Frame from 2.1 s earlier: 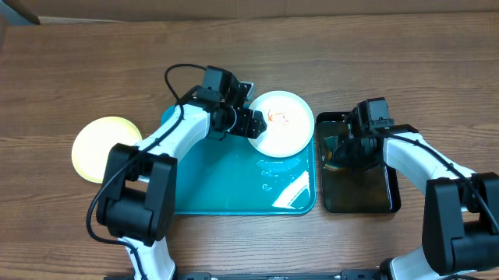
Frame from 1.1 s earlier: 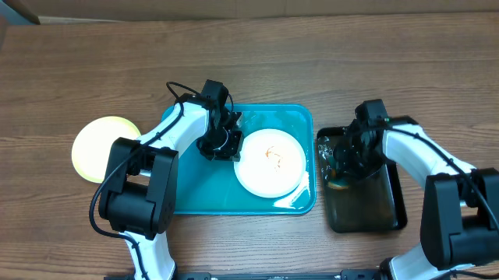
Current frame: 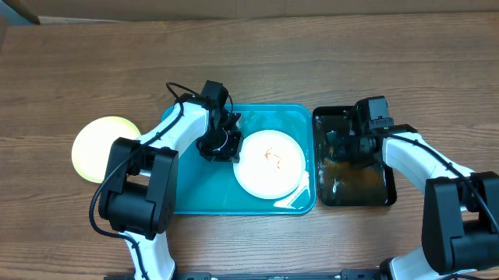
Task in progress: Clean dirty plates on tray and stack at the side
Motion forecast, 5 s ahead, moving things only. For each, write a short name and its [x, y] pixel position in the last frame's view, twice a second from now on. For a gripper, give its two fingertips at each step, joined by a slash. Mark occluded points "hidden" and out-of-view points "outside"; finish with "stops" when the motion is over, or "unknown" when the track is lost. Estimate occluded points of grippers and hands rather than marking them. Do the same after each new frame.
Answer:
white plate: [269, 164] [269, 165] [269, 165] [269, 165] [269, 165] [268, 164] [267, 162] [269, 165] [270, 166] [266, 164] [254, 155]
green and yellow sponge: [336, 147] [340, 155] [336, 145] [284, 153] [277, 158] [286, 154] [289, 150] [270, 161] [278, 161] [311, 151] [347, 144]
robot's left gripper: [238, 161]/[238, 161] [237, 161]/[237, 161] [237, 161]/[237, 161] [237, 161]/[237, 161] [237, 161]/[237, 161] [237, 163]/[237, 163] [236, 162]/[236, 162] [238, 163]/[238, 163] [238, 163]/[238, 163] [238, 162]/[238, 162] [220, 147]/[220, 147]
robot's right gripper: [339, 154]/[339, 154] [347, 145]/[347, 145] [338, 149]/[338, 149] [275, 161]/[275, 161] [275, 160]/[275, 160] [286, 178]/[286, 178] [294, 156]/[295, 156] [279, 163]/[279, 163] [285, 162]/[286, 162] [304, 147]/[304, 147] [359, 147]/[359, 147]

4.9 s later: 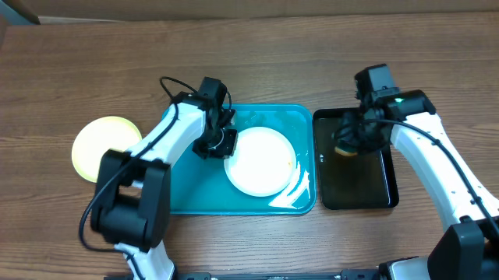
white plate: [260, 161] [232, 133] [224, 108] [211, 118] [164, 131] [117, 130] [112, 139] [107, 147] stops
green and yellow sponge: [346, 140] [352, 159] [352, 159] [348, 154] [342, 149] stops
robot's left gripper: [227, 155]/[227, 155] [199, 120]/[199, 120] [202, 106]/[202, 106] [189, 119]/[189, 119] [130, 139]/[130, 139] [75, 151]/[75, 151] [69, 172]/[84, 154] [132, 138]/[161, 121] [161, 172]/[198, 167] [151, 175]/[194, 180] [151, 180]/[194, 185]
robot's right gripper: [353, 143]/[353, 143] [358, 164]/[359, 164] [358, 163]/[358, 163] [351, 147]/[357, 148] [341, 153]/[358, 154] [340, 157]/[358, 158] [340, 158]/[359, 160] [326, 140]/[361, 143] [336, 149]/[374, 154] [359, 168]/[400, 172] [360, 170]/[401, 174]

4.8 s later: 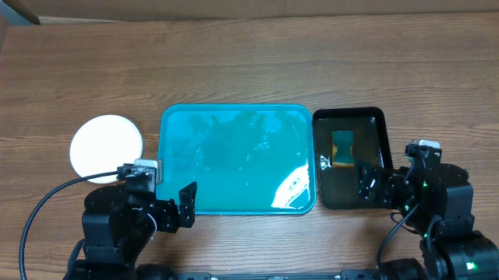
robot's left gripper: [151, 180]/[194, 185] [152, 181]/[195, 185] [152, 181]/[195, 185] [151, 181]/[194, 185] [151, 181]/[194, 185] [143, 172]/[187, 176] [151, 160]/[192, 165] [149, 157]/[191, 163] [153, 162]/[193, 167] stops
robot's right gripper: [359, 168]/[400, 172] [370, 166]/[414, 163] [362, 157]/[403, 155] [359, 161]/[402, 156] stops

